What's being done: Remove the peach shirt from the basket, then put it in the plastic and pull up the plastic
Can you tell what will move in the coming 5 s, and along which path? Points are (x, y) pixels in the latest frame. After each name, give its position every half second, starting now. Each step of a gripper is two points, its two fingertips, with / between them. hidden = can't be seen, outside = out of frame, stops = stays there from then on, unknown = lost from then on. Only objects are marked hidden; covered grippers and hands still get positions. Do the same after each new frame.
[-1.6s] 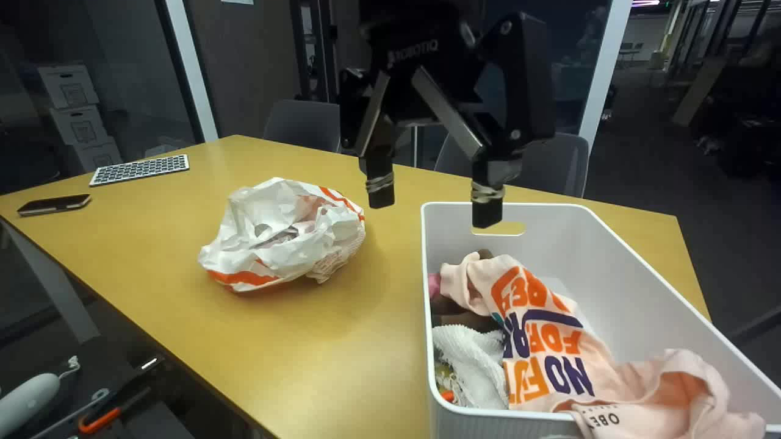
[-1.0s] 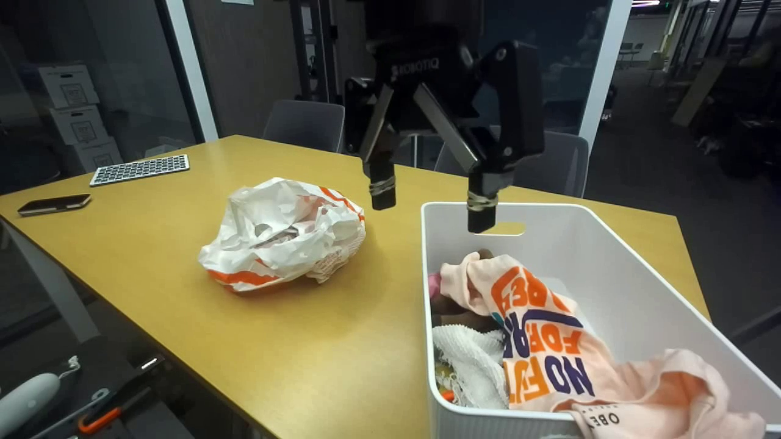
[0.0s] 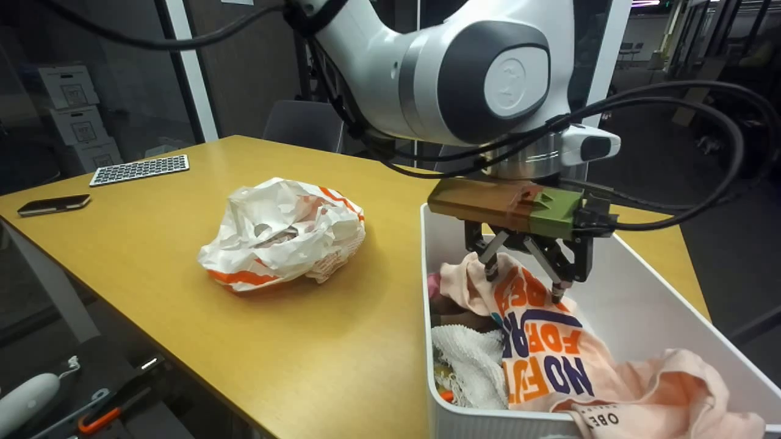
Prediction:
peach printed shirt: (578, 356) (581, 356) (587, 348) (607, 275) (561, 149) (537, 128) (405, 217) (388, 288) (344, 312) (343, 317) (324, 342)
gripper: (558, 301)/(495, 282) (551, 299)/(530, 292) (551, 275)/(551, 275) (599, 119)/(599, 119) outside outside (395, 108)/(395, 108) (348, 249)/(347, 249) (283, 252)/(282, 252) (280, 276)/(280, 276) (257, 286)/(257, 286)

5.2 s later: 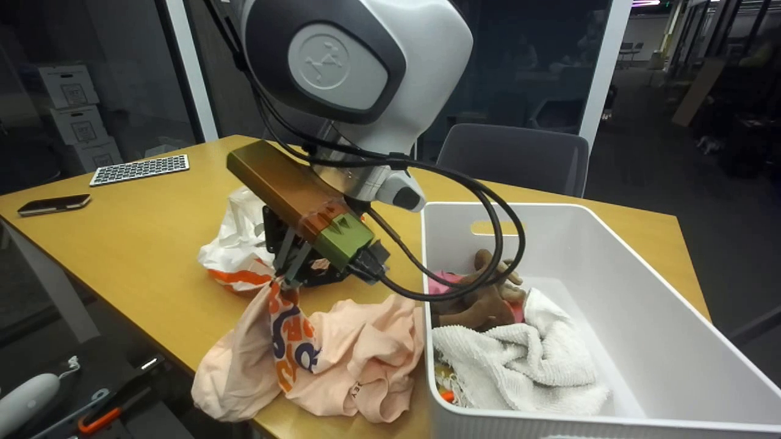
peach printed shirt: (315, 354) (317, 362) (317, 363) (317, 363) (317, 363) (316, 363) (314, 363) (315, 363) (320, 362) (343, 359) (363, 360)
gripper: (278, 292)/(278, 291) (347, 313)/(346, 313) (370, 326)/(353, 321) (390, 317)/(341, 303) (361, 341)/(299, 323) (371, 359)/(311, 350) (359, 370)/(304, 360) (348, 377)/(309, 369) (333, 375)/(326, 373) (372, 343)/(372, 343) (385, 367)/(385, 367)

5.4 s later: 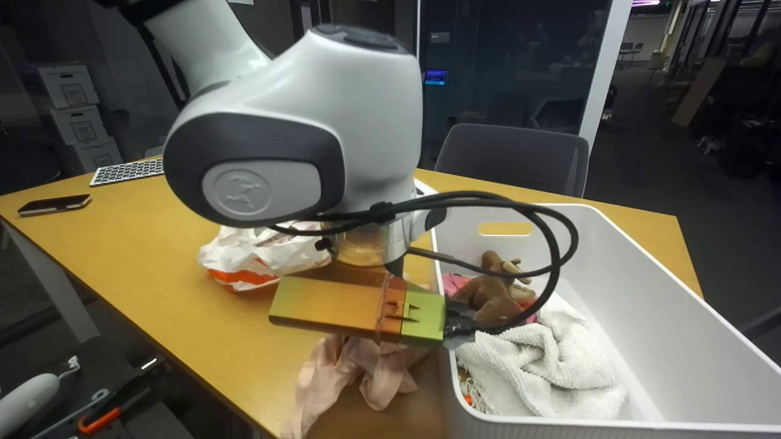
peach printed shirt: (359, 351) (352, 251) (271, 139) (262, 166) (257, 193) (280, 213) (293, 229) (295, 236) (296, 243) stops
gripper: (369, 340)/(369, 340) (364, 236)/(364, 236) (280, 122)/(280, 122) (238, 135)/(238, 135) (257, 179)/(257, 179) (279, 186)/(279, 186) (287, 214)/(287, 214) (293, 245)/(293, 245) (306, 250)/(306, 250) (322, 250)/(304, 259) (320, 232)/(277, 243)

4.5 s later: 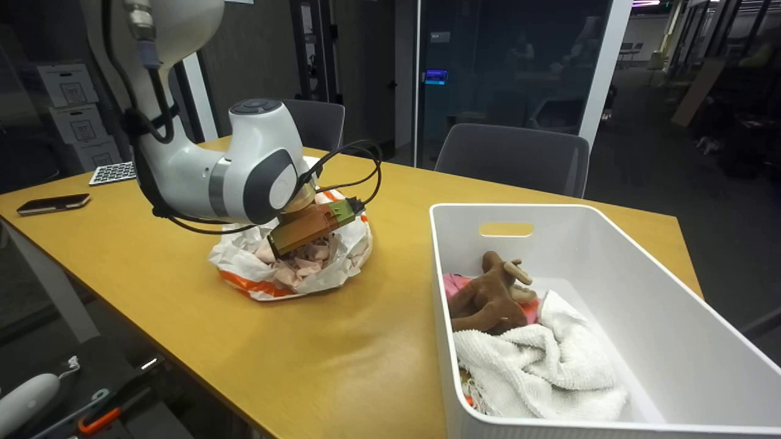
gripper: (321, 252)/(305, 260) (320, 233)/(278, 245) (339, 197)/(293, 209) (336, 203)/(289, 215) (416, 163)/(368, 178) (545, 147)/(485, 168) (551, 212)/(490, 223) (502, 193)/(446, 199) (420, 186)/(370, 183) (379, 222)/(331, 215) (357, 250)/(311, 241)

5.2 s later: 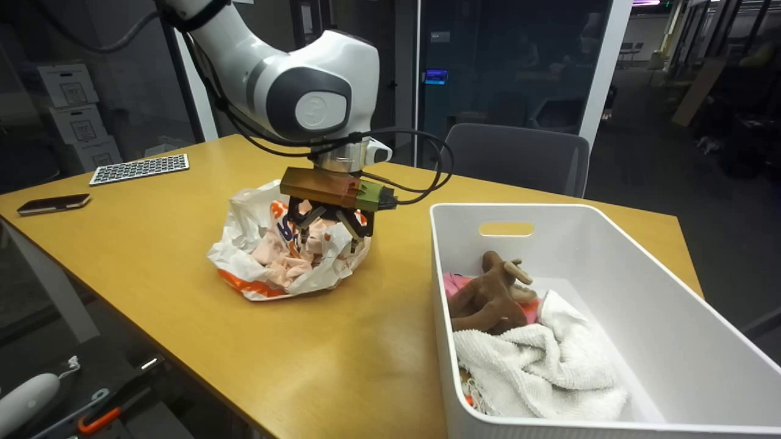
peach printed shirt: (295, 241) (295, 241) (295, 241) (301, 245) (313, 252) (318, 260) stops
white and orange plastic bag: (292, 241) (292, 241) (292, 241) (300, 244) (316, 242) (322, 247) (324, 258) (326, 263) stops
gripper: (352, 252)/(307, 244) (342, 251)/(323, 248) (336, 248)/(336, 248) (349, 229)/(348, 229) (330, 178)/(329, 178) (308, 174)/(306, 173) (345, 194)/(311, 182) (356, 143)/(300, 132) (343, 190)/(296, 191) (334, 223)/(291, 228) (310, 222)/(268, 223)

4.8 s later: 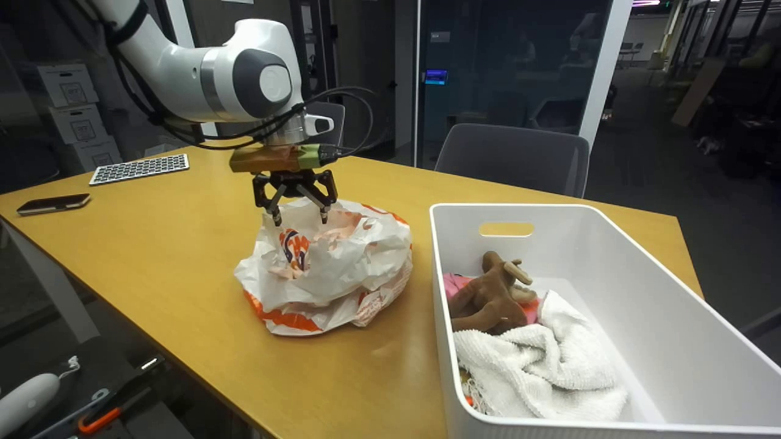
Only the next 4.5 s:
white and orange plastic bag: (326, 265) (326, 265) (326, 265) (327, 262) (329, 253) (332, 244) (331, 237) stops
gripper: (324, 222)/(282, 225) (292, 214)/(251, 214) (299, 219)/(260, 221) (293, 225)/(274, 226) (289, 222)/(289, 222) (296, 175)/(296, 175) (292, 164)/(292, 164) (294, 169)/(271, 169) (341, 145)/(291, 147) (361, 146)/(309, 150)

